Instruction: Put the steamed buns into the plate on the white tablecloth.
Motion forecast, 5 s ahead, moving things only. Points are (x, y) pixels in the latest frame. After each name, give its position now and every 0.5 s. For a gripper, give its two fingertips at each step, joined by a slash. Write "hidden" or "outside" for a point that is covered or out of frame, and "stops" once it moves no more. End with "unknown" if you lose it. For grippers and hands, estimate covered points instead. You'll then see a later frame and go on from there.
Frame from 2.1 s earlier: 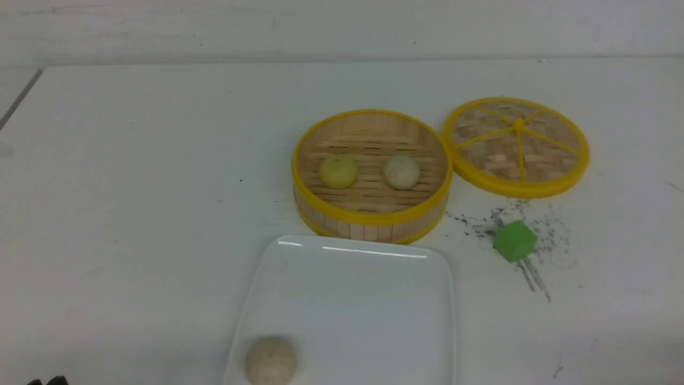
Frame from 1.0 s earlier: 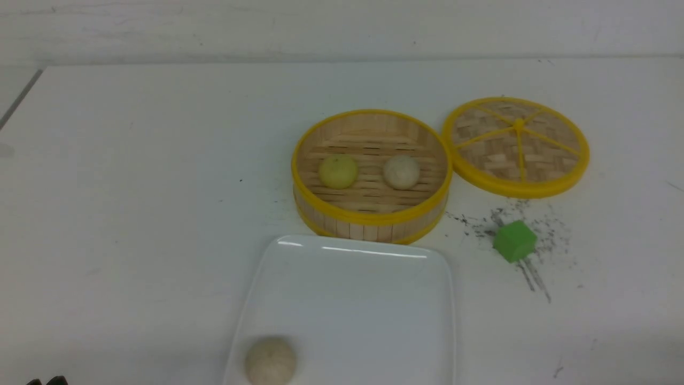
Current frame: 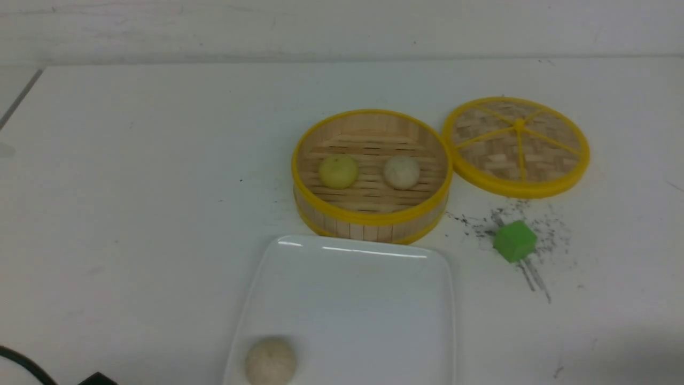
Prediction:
white steamed bun: (402, 172) (402, 172) (402, 172) (402, 172) (402, 172) (402, 182) (395, 234) (387, 286) (383, 317) stops
robot's left gripper: outside outside/(96, 375) (79, 377)/(79, 377) (105, 363)/(120, 357) (103, 357)/(123, 349) (102, 356)/(124, 347) (101, 356)/(125, 346) (89, 356)/(113, 347) (128, 265)/(157, 254) (269, 201)/(309, 193) (321, 152)/(357, 157)
robot's right gripper: outside outside outside (486, 223)/(515, 218) (397, 169)/(426, 158) (410, 161)/(412, 160) (423, 269)/(426, 267) (373, 328)/(405, 307) (519, 201)/(520, 200) outside outside

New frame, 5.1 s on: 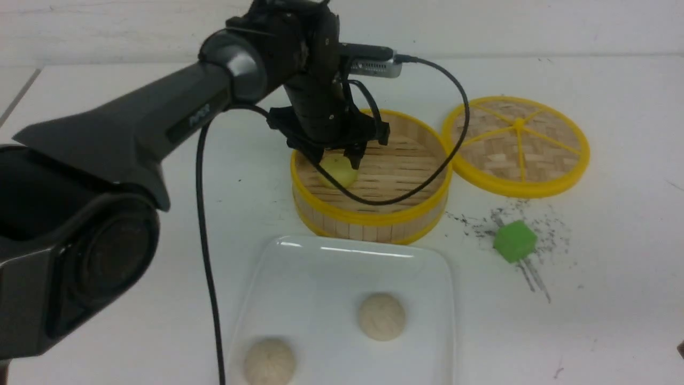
yellow steamed bun: (338, 171) (323, 200) (297, 243) (318, 308) (321, 314) stops
robot's left gripper: (323, 157)/(356, 163) (328, 136)/(329, 137) (293, 222)/(296, 223) (309, 302)/(333, 308) (323, 229)/(360, 235) (335, 222)/(336, 222) (327, 215)/(327, 215) (326, 214)/(326, 214) (267, 151)/(269, 152) (59, 260)/(61, 261) (113, 305)/(115, 305)
robot's right gripper: outside (682, 342)/(683, 341) (681, 361)/(683, 359) outside outside outside outside outside outside stops

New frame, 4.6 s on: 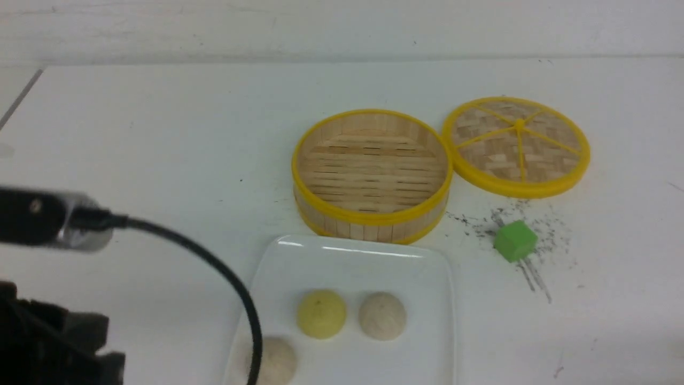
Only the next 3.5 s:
robot's left gripper: (87, 314)/(89, 315) (108, 301)/(111, 301) (118, 304)/(122, 305) outside outside stops

